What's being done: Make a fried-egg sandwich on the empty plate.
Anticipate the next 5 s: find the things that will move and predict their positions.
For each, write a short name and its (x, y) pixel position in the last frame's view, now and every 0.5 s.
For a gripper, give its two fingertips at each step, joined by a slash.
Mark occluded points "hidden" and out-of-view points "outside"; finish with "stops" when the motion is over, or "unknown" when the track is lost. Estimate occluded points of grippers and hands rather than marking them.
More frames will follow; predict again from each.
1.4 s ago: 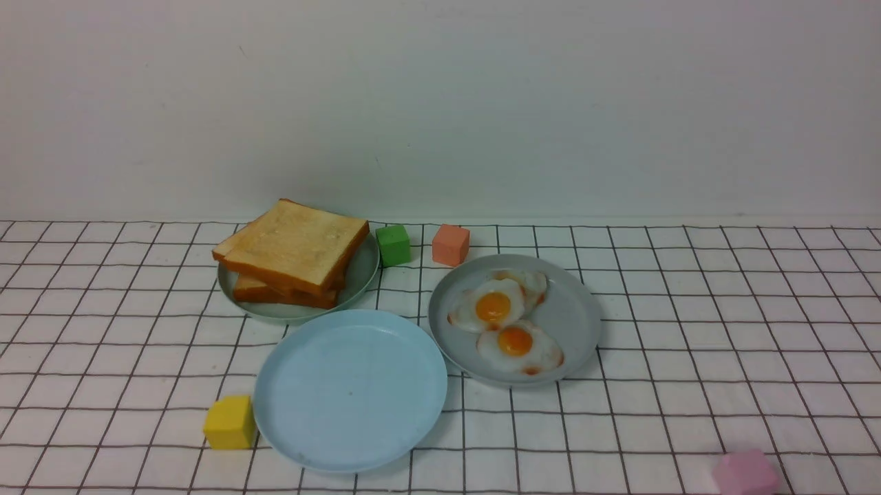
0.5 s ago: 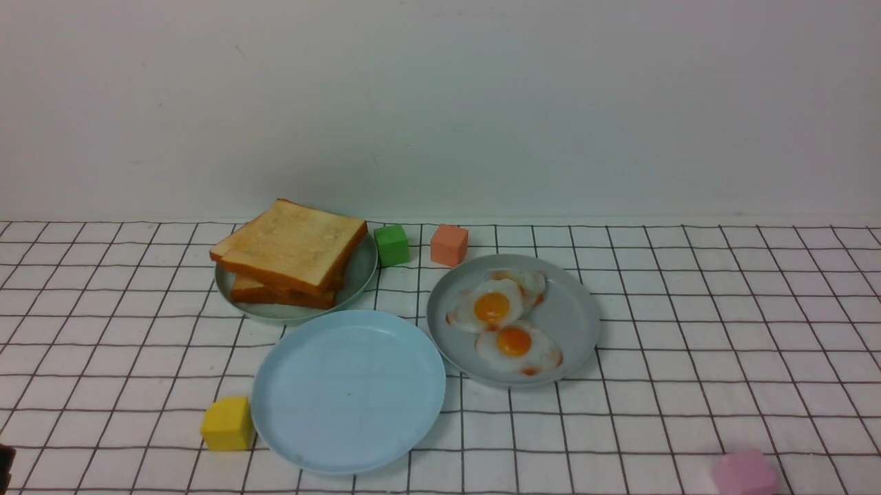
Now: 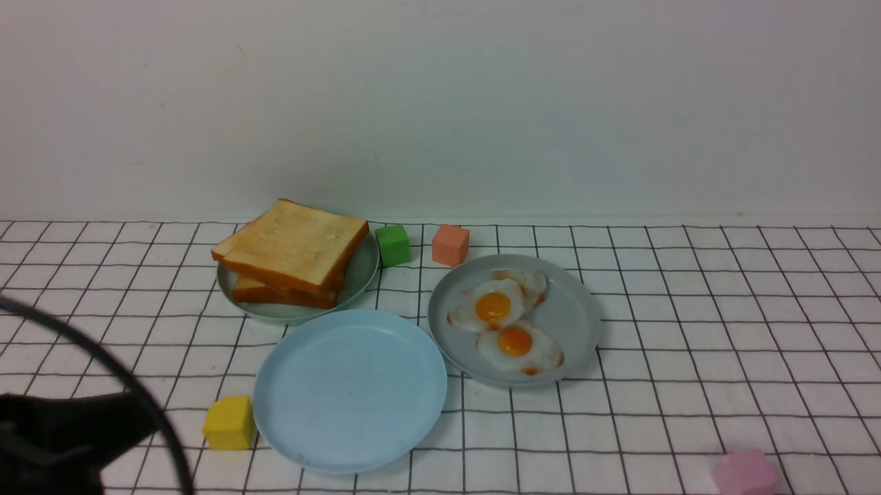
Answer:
toast slice: (292, 245) (292, 245) (292, 245) (292, 245) (292, 245) (291, 243) (295, 253) (315, 331) (333, 353) (339, 355) (347, 385)
robot's left gripper: (137, 406)/(137, 406) (250, 399)/(250, 399) (302, 295)/(302, 295) (318, 246)/(326, 248) (319, 229)/(361, 255) (324, 237)/(348, 251) (340, 213)/(348, 218) (351, 316)/(360, 321) (376, 329)/(382, 336) (375, 345)/(386, 357) (365, 345)/(412, 375)
robot's right gripper: outside outside outside (877, 339)/(879, 338) (875, 325)/(879, 323) (873, 331)/(877, 328) (874, 351)/(879, 349) (876, 377)/outside (868, 374)/(874, 371) (867, 388)/(873, 384) (857, 384)/(869, 376)

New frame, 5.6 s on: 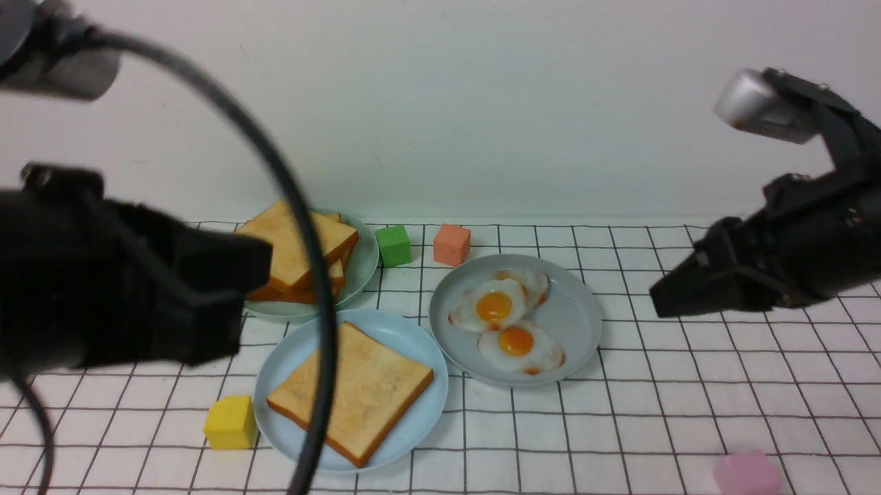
fried egg: (487, 305) (487, 305) (487, 305) (487, 305) (487, 308) (486, 310) (438, 328) (357, 357) (337, 384) (344, 395) (344, 395)
robot's left gripper: (260, 261)/(260, 261) (230, 332)/(230, 333) (230, 315)/(231, 316) (230, 315)/(231, 315) (231, 318)/(231, 318) (231, 319)/(232, 319) (231, 359)/(233, 360) (165, 374)/(167, 374) (159, 373)/(163, 374) (163, 405)/(168, 406) (277, 335)/(277, 335)
robot's right gripper: (655, 302)/(677, 300) (549, 289)/(574, 293) (510, 297)/(540, 303) (501, 273)/(531, 278) (488, 292)/(517, 296) (500, 293)/(511, 294) (518, 238)/(525, 239) (360, 314)/(368, 315) (358, 348)/(371, 352) (481, 285)/(512, 282) (712, 281)/(714, 280)

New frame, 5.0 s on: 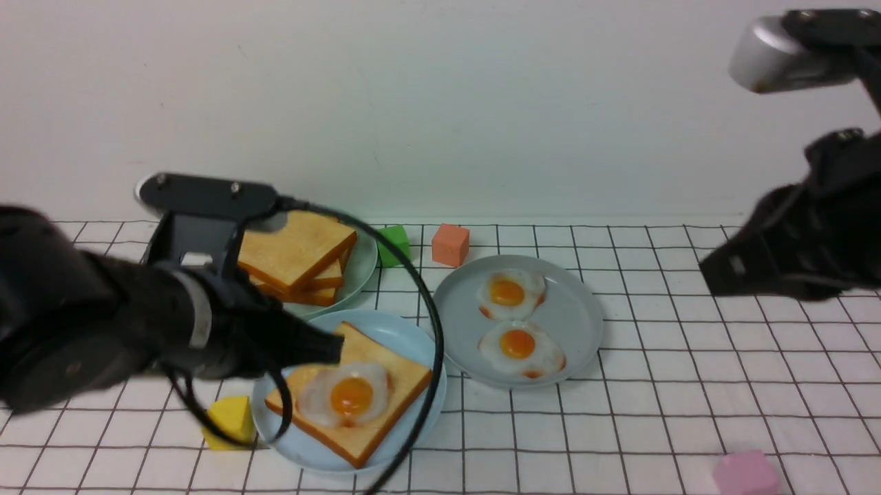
toast slice: (285, 246) (285, 246) (285, 246) (285, 246) (306, 317) (323, 364) (334, 373) (346, 382) stops
robot's left gripper: (277, 335)/(277, 335) (293, 234)/(298, 236) (299, 237)/(334, 255) (310, 253)/(328, 264) (319, 209)/(322, 211) (391, 357)/(394, 360) (387, 369)/(390, 371) (387, 386)/(399, 398) (376, 352)/(414, 378) (279, 318)/(279, 318) (215, 489)/(215, 489)
robot's right gripper: (712, 281)/(714, 280) (766, 306)/(769, 305) (768, 322)/(773, 320) (768, 338)/(773, 336) (786, 347)/(793, 344) (816, 356)/(825, 351) (811, 376)/(820, 370) (813, 381)/(822, 375) (817, 379)/(828, 372) outside outside

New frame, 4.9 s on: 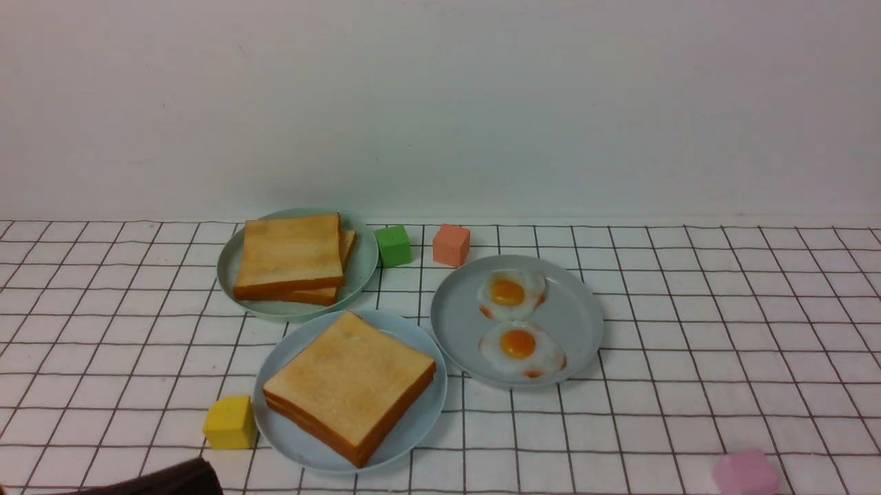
robot's left gripper: (211, 478)/(211, 478) outside outside outside outside outside (43, 447)/(43, 447) outside stops

